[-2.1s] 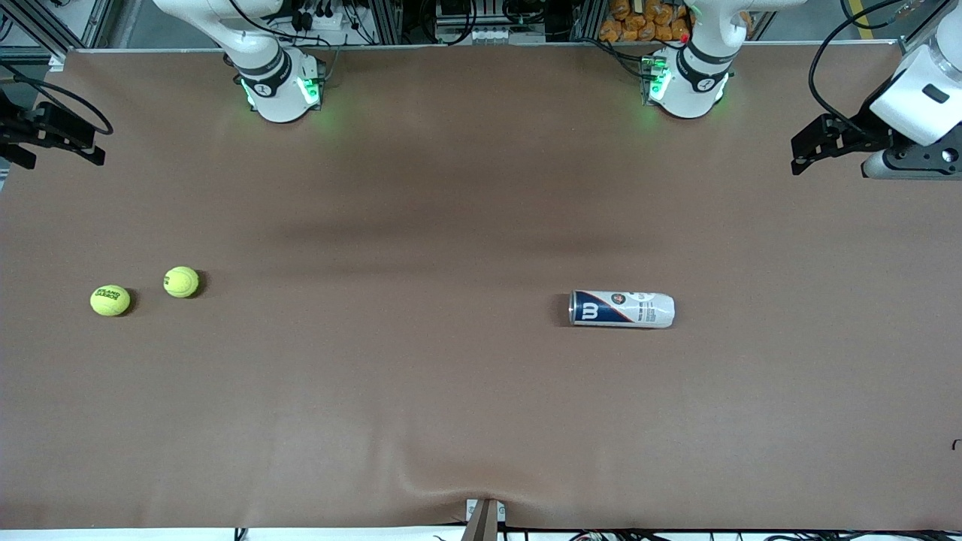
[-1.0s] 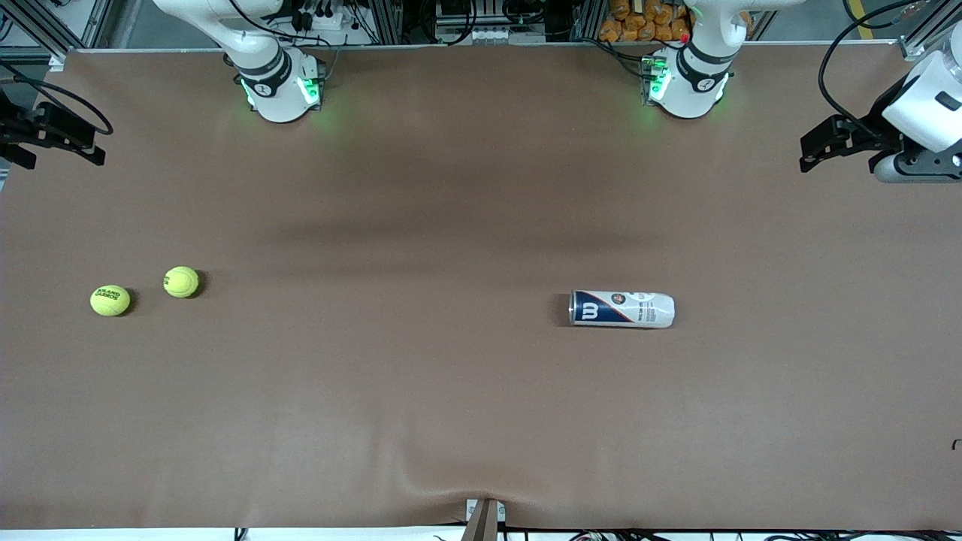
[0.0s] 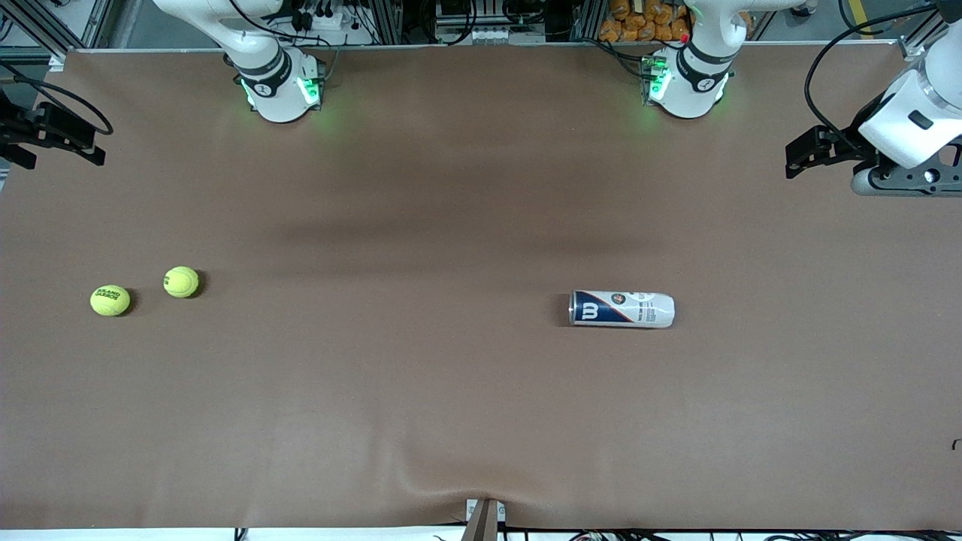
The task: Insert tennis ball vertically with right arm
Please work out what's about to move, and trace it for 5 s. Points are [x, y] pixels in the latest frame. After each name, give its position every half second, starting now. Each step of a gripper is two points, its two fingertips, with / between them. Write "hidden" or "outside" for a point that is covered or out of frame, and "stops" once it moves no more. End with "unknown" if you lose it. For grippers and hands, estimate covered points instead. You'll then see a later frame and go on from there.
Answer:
robot's left gripper: [789, 174]/[852, 175] [788, 176]/[850, 177] [750, 186]/[809, 191] [689, 198]/[742, 210] [654, 202]/[701, 222] [652, 215]/[686, 247] [655, 240]/[675, 279] [655, 256]/[663, 297] [653, 269]/[656, 309] [648, 278]/[652, 318] [638, 278]/[642, 317]

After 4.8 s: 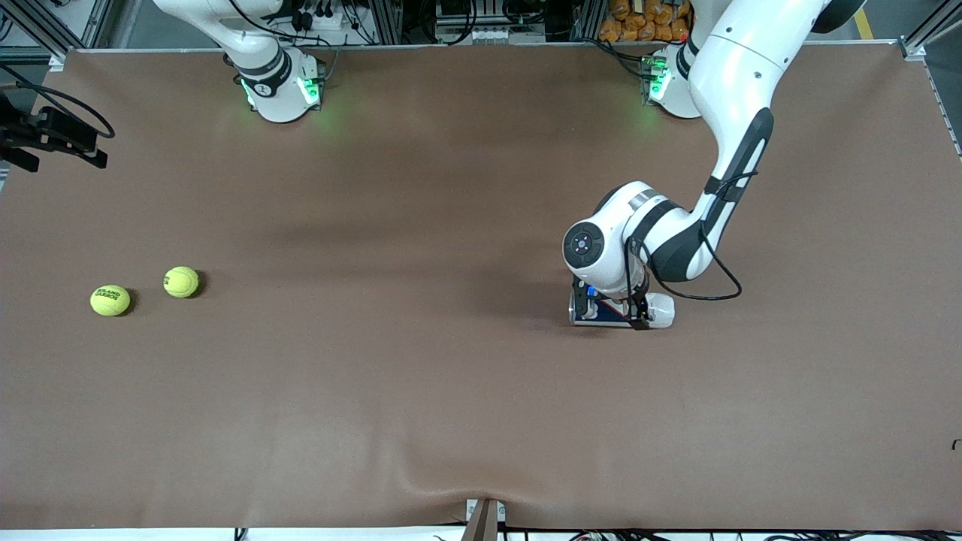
white and blue tennis ball can: [621, 310] [621, 310] [621, 310] [621, 310] [621, 310] [621, 310] [622, 312] [614, 313] [579, 310] [496, 300] [432, 297]
robot's left gripper: [644, 278]/[648, 318] [634, 282]/[638, 321] [630, 287]/[633, 326] [633, 291]/[634, 329] [635, 293]/[636, 331] [636, 294]/[636, 332] [636, 299]/[637, 330] [635, 301]/[636, 331] [593, 297]/[597, 328] [506, 291]/[513, 322] [434, 292]/[447, 322]

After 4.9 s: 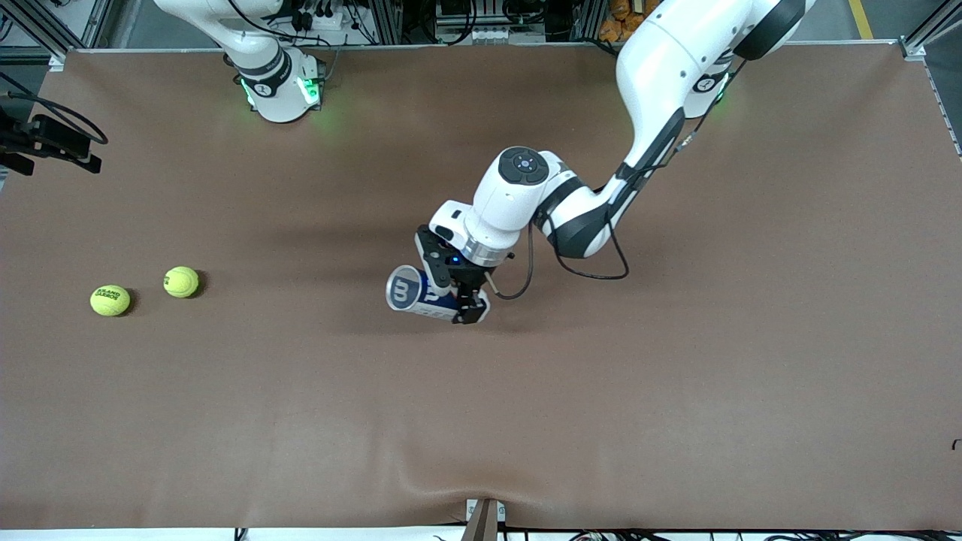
white and blue tennis ball can: [436, 296] [414, 303] [410, 294] stops
yellow tennis ball: [180, 281] [180, 281] [180, 281] [180, 281] [180, 281] [180, 281] [176, 281] [174, 280] [221, 278] [301, 273] [373, 267]
robot's left gripper: [443, 291]/[455, 322] [411, 304]/[425, 333] [396, 294]/[412, 322] [401, 295]/[417, 321] [408, 300]/[425, 326] [404, 295]/[420, 321] stops
robot's right gripper: [34, 169]/[97, 167] [48, 199]/[104, 201] [52, 233]/[102, 240] [98, 255]/[141, 263] [135, 269]/[174, 276] [154, 275]/[191, 281] [171, 277]/[195, 281] [146, 271]/[172, 276] [209, 274]/[233, 288] [297, 254]/[318, 277] [378, 246]/[398, 270]

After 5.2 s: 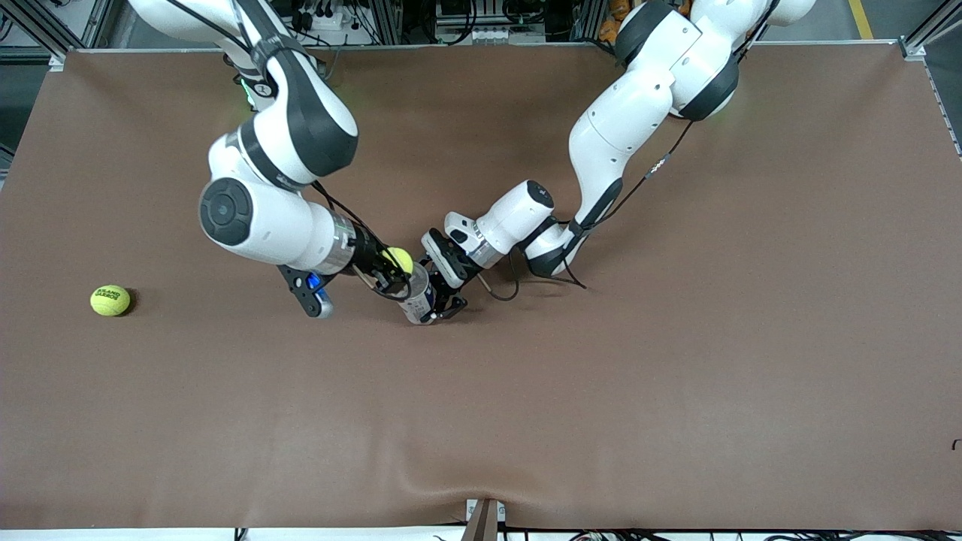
robot's right gripper: [387, 252]/[406, 276] [393, 264]/[411, 289] [393, 256]/[418, 293] [304, 261]/[332, 299] [142, 279]/[180, 304] [80, 293]/[121, 308] [75, 303]/[114, 309] [78, 303]/[116, 303] [79, 300]/[117, 296] [84, 300]/[123, 294] [95, 298]/[122, 293]

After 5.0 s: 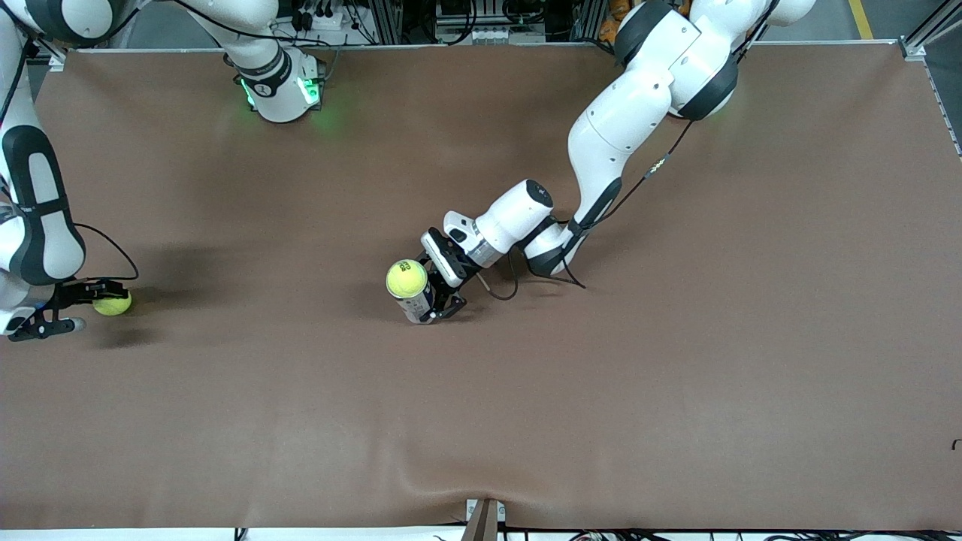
yellow tennis ball: [406, 278] [406, 278] [406, 278] [406, 278] [406, 278] [406, 279] [411, 290] [417, 300] stops
yellow tennis ball: [111, 301] [124, 299] [178, 295] [257, 283] [349, 268] [399, 260] [405, 271] [407, 279] [411, 288] stops
robot's right gripper: [95, 298]/[122, 293] [106, 296]/[132, 295] [165, 288]/[189, 297] [243, 270]/[267, 289] [347, 251]/[369, 275] [394, 244]/[414, 268] [395, 260]/[414, 284] [391, 264]/[414, 293] [375, 258]/[404, 295] [248, 294]/[278, 330] [140, 293]/[187, 310]

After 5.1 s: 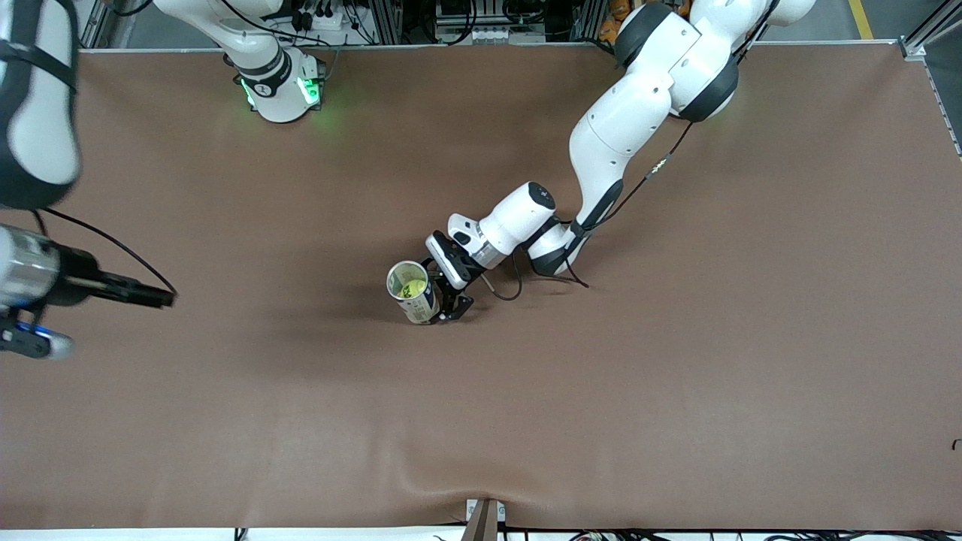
robot's left gripper: [410, 289]/[430, 321] [428, 293]/[448, 324] [436, 291]/[457, 322] [450, 291]/[472, 322] [473, 304]/[497, 335] [519, 327]/[547, 356] [568, 343]/[601, 370] [623, 333]/[664, 358] [676, 289]/[726, 312] [727, 263]/[783, 284] [793, 231]/[856, 245]
robot's right gripper: [122, 285]/[170, 299] [69, 223]/[125, 225] [65, 165]/[123, 168] [1, 146]/[64, 150] [21, 157]/[80, 159] [34, 154]/[95, 155] stops

